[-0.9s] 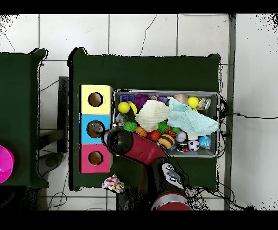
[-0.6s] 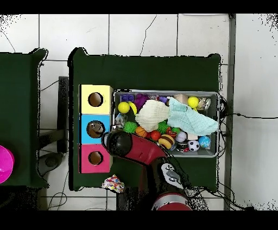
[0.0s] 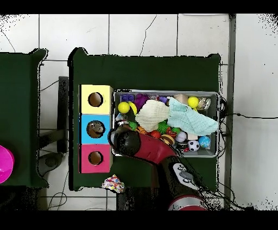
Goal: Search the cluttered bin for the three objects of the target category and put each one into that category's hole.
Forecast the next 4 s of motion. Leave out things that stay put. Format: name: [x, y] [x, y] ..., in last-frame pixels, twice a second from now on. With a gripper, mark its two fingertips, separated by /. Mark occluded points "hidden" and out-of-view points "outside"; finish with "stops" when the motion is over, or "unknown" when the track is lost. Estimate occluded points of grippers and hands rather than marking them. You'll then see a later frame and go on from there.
gripper: [123, 123]/[125, 131] [126, 115]/[128, 123] [120, 113]/[123, 121] [115, 118]/[118, 125] [115, 117]/[118, 125] [116, 117]/[119, 124] [118, 115]/[121, 121] [121, 112]/[124, 119] [121, 112]/[124, 118]

